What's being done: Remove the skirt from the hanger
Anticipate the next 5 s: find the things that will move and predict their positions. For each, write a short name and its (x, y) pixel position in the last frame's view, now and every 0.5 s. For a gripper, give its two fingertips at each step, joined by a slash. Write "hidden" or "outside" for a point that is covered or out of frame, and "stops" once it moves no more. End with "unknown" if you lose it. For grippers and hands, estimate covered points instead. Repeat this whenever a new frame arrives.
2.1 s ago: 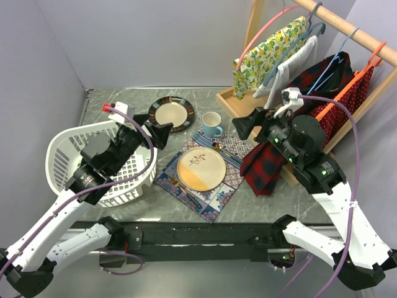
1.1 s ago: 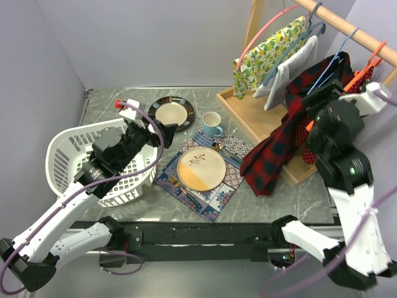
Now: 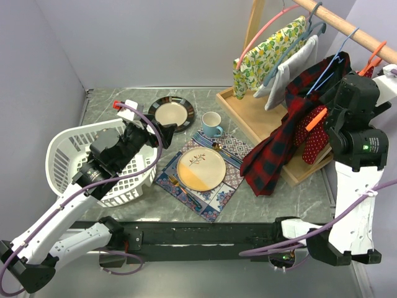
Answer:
red polka-dot skirt: (330, 118) (329, 120) (328, 123) (328, 124) (328, 127) (329, 130) (308, 116) (284, 107) (262, 113) (240, 121) (239, 124)
orange plastic hanger: (346, 88) (350, 89) (352, 89) (351, 86) (357, 89) (364, 98) (331, 79) (286, 80) (271, 84) (257, 87) (252, 91)
robot's left gripper: (154, 115)/(176, 123) (154, 115)/(176, 123) (154, 115)/(176, 123) (154, 115)/(176, 123) (156, 114)/(177, 123) (157, 114)/(178, 124) (157, 114)/(179, 124) (164, 117)/(183, 131) (168, 105)/(182, 126) (172, 110)/(183, 133) (213, 128)/(225, 147)
robot's right gripper: (337, 91)/(355, 109) (334, 100)/(338, 104) (340, 94)/(342, 96) (337, 87)/(339, 89) (339, 94)/(341, 96) (349, 100)/(351, 102) (321, 94)/(323, 94) (286, 102)/(288, 102) (288, 118)/(289, 117) (274, 117)/(274, 116) (261, 108)/(262, 108)

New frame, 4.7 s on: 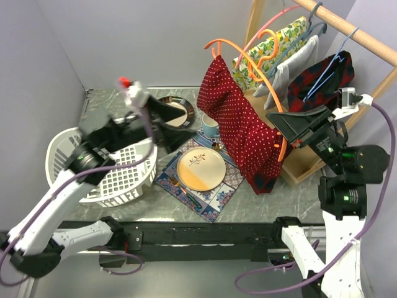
red polka-dot skirt: (239, 123) (239, 124) (237, 127) (227, 126) (196, 121) (150, 129) (121, 149) (106, 156) (110, 159) stops
orange plastic hanger: (254, 89) (249, 93) (246, 101) (246, 114) (249, 117) (252, 118) (253, 119) (255, 118) (264, 110) (304, 101) (340, 107)
robot's left gripper: (187, 112)/(198, 131) (226, 133)/(238, 154) (245, 147)/(245, 147) (200, 116)/(200, 116) (146, 85)/(146, 85) (85, 80)/(85, 80) (66, 103)/(66, 103) (54, 114)/(54, 114) (92, 134)/(106, 128) (99, 120)/(121, 112) (112, 125)/(132, 119)
robot's right gripper: (268, 109)/(268, 109) (258, 110)/(259, 110) (257, 115)/(257, 115) (257, 132)/(257, 132) (257, 135)/(258, 134) (259, 135)/(260, 134) (260, 137)/(261, 136) (261, 138)/(262, 137) (268, 135)/(270, 134) (300, 122)/(302, 121) (333, 123)/(335, 125)

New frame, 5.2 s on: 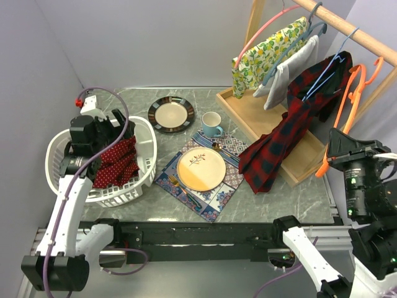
orange plastic hanger: (349, 112) (341, 95) (348, 86) (347, 85) (347, 87) (347, 88) (346, 87) (348, 88) (353, 90) (351, 89) (347, 87)
robot's left gripper: (112, 128)/(133, 122) (112, 126)/(133, 121) (113, 126)/(134, 121) (113, 126)/(134, 122) (113, 126)/(134, 122) (119, 125)/(139, 123) stops
robot's right gripper: (333, 124)/(335, 126) (325, 99)/(327, 101) (332, 90)/(334, 92) (335, 88)/(337, 90) (332, 94)/(344, 108) (329, 95)/(344, 105) (307, 77)/(318, 86) (308, 78)/(318, 86) (311, 80)/(311, 80) (318, 76)/(318, 76) (315, 81)/(315, 81)

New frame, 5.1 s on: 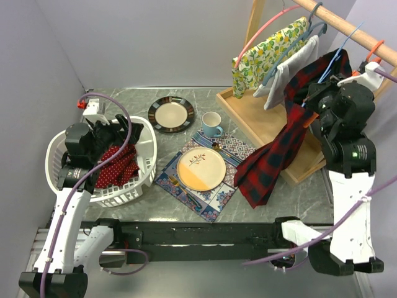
orange plastic hanger: (346, 86) (350, 87) (354, 86) (352, 86) (352, 86) (351, 86) stops
red and black plaid skirt: (290, 127) (287, 144) (281, 160) (277, 158) (272, 155) (251, 141) (208, 111) (161, 119) (113, 121) (81, 116) (72, 107)
light blue wire hanger: (326, 73) (321, 89) (315, 105) (312, 106) (311, 106) (309, 108) (299, 118) (298, 116) (301, 114) stops
robot's left gripper: (122, 124)/(142, 124) (145, 123)/(161, 128) (218, 144)/(231, 164) (259, 152)/(276, 173) (264, 161)/(264, 161) (221, 138)/(221, 138) (152, 92)/(152, 92) (116, 75)/(116, 75) (51, 38)/(51, 38) (6, 30)/(6, 30) outside
robot's right gripper: (314, 84)/(314, 84) (307, 103)/(307, 103) (303, 109)/(303, 109) (299, 111)/(299, 111) (298, 112)/(298, 112) (302, 109)/(302, 109) (299, 129)/(299, 129) (299, 136)/(299, 136) (298, 136)/(298, 136) stops

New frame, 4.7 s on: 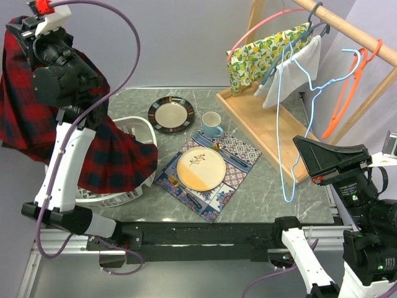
red and black plaid skirt: (73, 115) (71, 99) (90, 127) (108, 145) (115, 155) (115, 156) stops
light blue wire hanger: (302, 112) (302, 112) (300, 112) (299, 113) (299, 114) (300, 117) (301, 119) (303, 120) (314, 113) (323, 100) (325, 78)
robot's left gripper: (9, 24)/(9, 24) outside (58, 57)/(58, 57) (74, 99)/(74, 99) (91, 143)/(91, 143) (81, 156)/(88, 136) (86, 133)/(96, 115) (106, 158)/(114, 143) (91, 140)/(99, 120) (105, 115)/(122, 104) (116, 121)/(135, 116)
robot's right gripper: (298, 135)/(298, 135) (297, 133)/(297, 133) (295, 133)/(295, 133) (294, 133)/(294, 133) (295, 133)/(295, 133) (295, 133)/(295, 133) (295, 132)/(295, 132) (296, 130)/(296, 130) (303, 119)/(303, 119) (310, 103)/(310, 103) (311, 82)/(311, 82)

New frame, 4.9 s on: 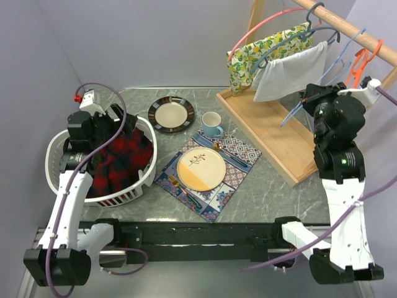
light blue wire hanger: (325, 79) (329, 70) (330, 69) (328, 72) (327, 75) (326, 76) (328, 79) (327, 79) stops
robot's right gripper: (311, 84)/(311, 84) (316, 69)/(316, 69) (317, 71)/(317, 71) (317, 72)/(317, 72) (313, 79)/(313, 79) (312, 77)/(323, 91) (305, 75)/(318, 85) (278, 54)/(289, 65) (273, 46)/(282, 57) (271, 48)/(273, 51) (272, 49)/(272, 49)

